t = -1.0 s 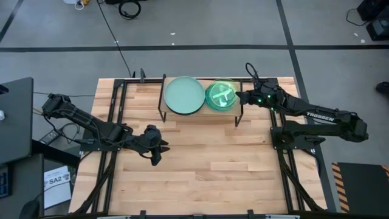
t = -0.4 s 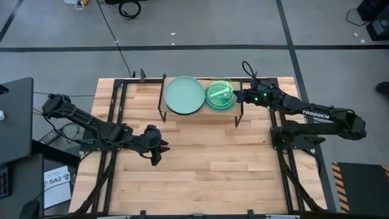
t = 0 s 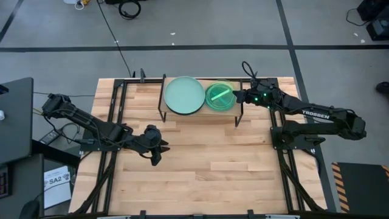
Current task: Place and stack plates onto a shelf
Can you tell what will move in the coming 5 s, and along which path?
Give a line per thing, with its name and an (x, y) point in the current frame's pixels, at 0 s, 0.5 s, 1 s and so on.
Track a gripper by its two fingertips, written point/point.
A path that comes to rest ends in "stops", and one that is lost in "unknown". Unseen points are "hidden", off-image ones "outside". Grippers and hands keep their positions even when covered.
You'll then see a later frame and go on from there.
robot's left gripper: (168, 144)/(170, 149) (168, 144)/(170, 149) (169, 144)/(170, 149) (176, 137)/(177, 142) (164, 119)/(164, 125) (145, 111)/(145, 116) (142, 112)/(143, 118) (142, 115)/(143, 120) (143, 115)/(143, 120) stops
robot's right gripper: (233, 91)/(234, 91) (232, 91)/(235, 91) (236, 86)/(240, 84) (233, 91)/(234, 88) (237, 94)/(237, 93) (248, 98)/(248, 98) (258, 101)/(258, 101) (264, 103)/(264, 102) (255, 106)/(255, 106) (247, 108)/(247, 108) (246, 109)/(246, 109)

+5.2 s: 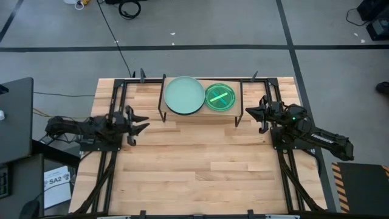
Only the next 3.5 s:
robot's right gripper: (246, 109)/(246, 109) (244, 111)/(244, 111) (243, 116)/(243, 116) (243, 123)/(243, 122) stops

